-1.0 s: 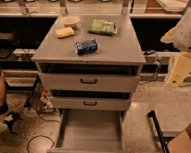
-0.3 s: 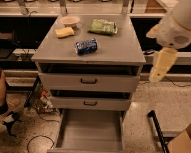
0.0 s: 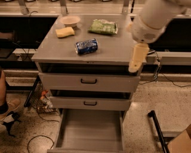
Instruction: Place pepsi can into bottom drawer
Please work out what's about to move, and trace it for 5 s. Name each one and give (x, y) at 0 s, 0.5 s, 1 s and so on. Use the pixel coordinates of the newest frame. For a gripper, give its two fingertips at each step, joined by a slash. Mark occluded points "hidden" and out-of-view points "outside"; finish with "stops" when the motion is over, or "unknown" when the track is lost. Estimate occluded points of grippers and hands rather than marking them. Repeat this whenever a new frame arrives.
blue pepsi can: (86, 47) (86, 47) (86, 47) (86, 47) (86, 47) (86, 47) (87, 47) (89, 47) (96, 48) (98, 56) (99, 56)
robot gripper with yellow fingers: (133, 71)/(127, 29) (114, 61)/(107, 25) (112, 59)/(103, 24) (106, 56)/(95, 25) (100, 53)/(87, 26) (96, 55)/(83, 30) (92, 54)/(84, 36) (93, 53)/(87, 40) (100, 55)/(94, 41) (102, 63)/(96, 49) (102, 64)/(97, 50)

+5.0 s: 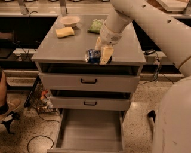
blue pepsi can: (99, 56) (93, 70) (84, 85) (79, 96) (77, 106) (76, 117) (75, 121) (77, 122) (81, 126) (80, 128) (76, 130)
robot gripper with yellow fingers: (102, 64)/(97, 50) (96, 78)/(91, 64) (87, 92)/(83, 78) (81, 104)/(78, 90) (79, 114)/(77, 101) (76, 124)/(76, 111) (75, 128)/(76, 116) (77, 129)/(78, 118) (81, 132)/(83, 121) (79, 134)/(81, 124) (75, 135)/(77, 126)

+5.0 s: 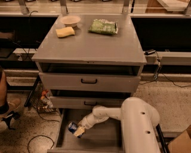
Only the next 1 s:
blue pepsi can: (76, 130) (74, 132) (73, 134)
robot gripper with yellow fingers: (75, 135)/(77, 126) (72, 137)/(75, 127) (71, 139)/(74, 130)

